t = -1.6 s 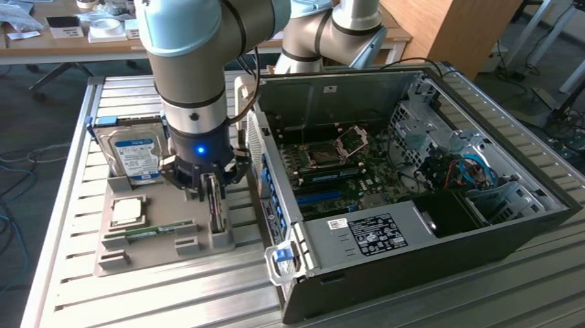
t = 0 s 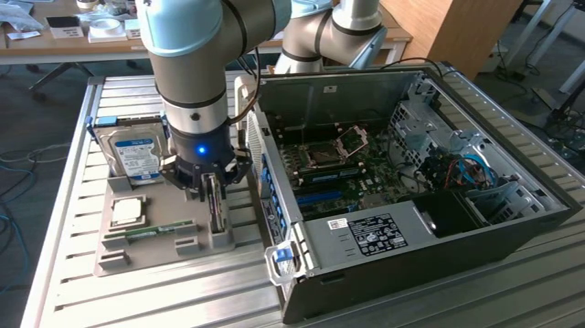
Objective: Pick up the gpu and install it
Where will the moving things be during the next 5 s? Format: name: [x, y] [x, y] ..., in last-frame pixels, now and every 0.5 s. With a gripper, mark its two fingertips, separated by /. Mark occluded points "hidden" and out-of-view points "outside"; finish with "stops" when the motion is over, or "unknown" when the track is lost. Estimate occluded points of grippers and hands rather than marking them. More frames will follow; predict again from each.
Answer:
graphics card: [215, 200] [215, 200] [215, 200] [215, 200] [215, 199] [214, 199] [214, 198] [213, 194] [212, 189] [210, 176] [209, 165]
gripper: [225, 197]/[206, 199] [221, 197]/[209, 199] [220, 198]/[210, 199] [220, 198]/[210, 199] [220, 198]/[210, 199] [220, 198]/[210, 199] [220, 196]/[210, 198] [219, 192]/[209, 194] [219, 187]/[208, 188] [218, 180]/[207, 181] [216, 163]/[204, 164]

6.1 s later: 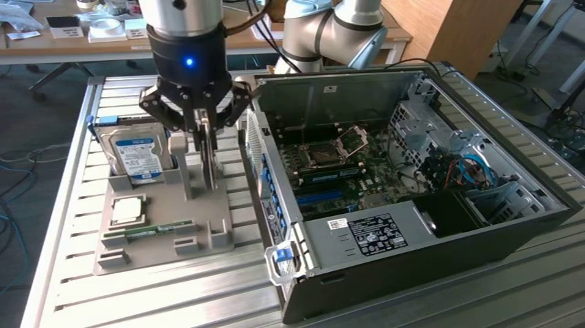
graphics card: [206, 149] [205, 140] [204, 132] [203, 123] [202, 116] [201, 111] [201, 109] [201, 108] [203, 107] [210, 106] [218, 105]
gripper: [214, 147]/[201, 148] [213, 139]/[200, 140] [212, 130]/[199, 132] [211, 123]/[197, 124] [210, 114]/[196, 115] [209, 112]/[196, 113] [209, 110]/[195, 111] [209, 108]/[195, 109] [210, 108]/[196, 109] [216, 107]/[203, 108] [226, 106]/[212, 107]

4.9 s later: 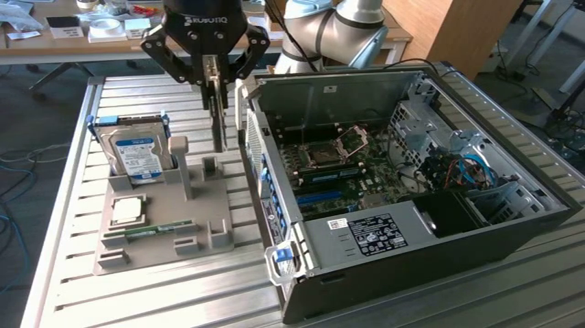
graphics card: [216, 106] [229, 104] [242, 103] [255, 102] [267, 101] [280, 99] [292, 98] [305, 97] [317, 95] [330, 94] [344, 93]
gripper: [224, 106]/[210, 107] [235, 105]/[222, 106] [248, 103]/[235, 104] [261, 102]/[248, 103] [272, 100]/[259, 101] [284, 98]/[271, 99] [296, 97]/[284, 98] [309, 95]/[298, 96] [322, 94]/[310, 95] [334, 93]/[323, 93] [348, 91]/[337, 92]

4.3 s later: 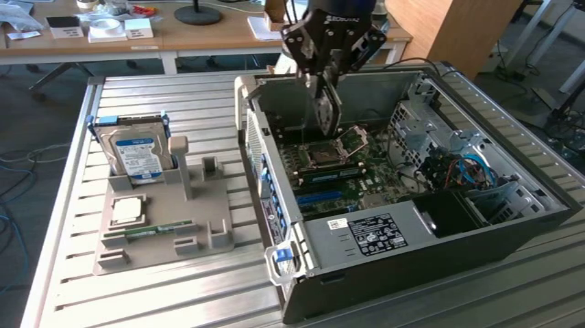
graphics card: [324, 95] [339, 93] [353, 92] [365, 90] [376, 89] [388, 87] [398, 86] [407, 84] [414, 83] [420, 82] [425, 81]
gripper: [329, 93]/[318, 94] [342, 92]/[331, 92] [356, 90]/[345, 91] [369, 89]/[359, 89] [382, 87]/[372, 88] [394, 86]/[385, 87] [405, 85]/[395, 86] [414, 84]/[405, 85] [422, 83]/[413, 84] [429, 83]/[420, 83] [434, 82]/[425, 83]

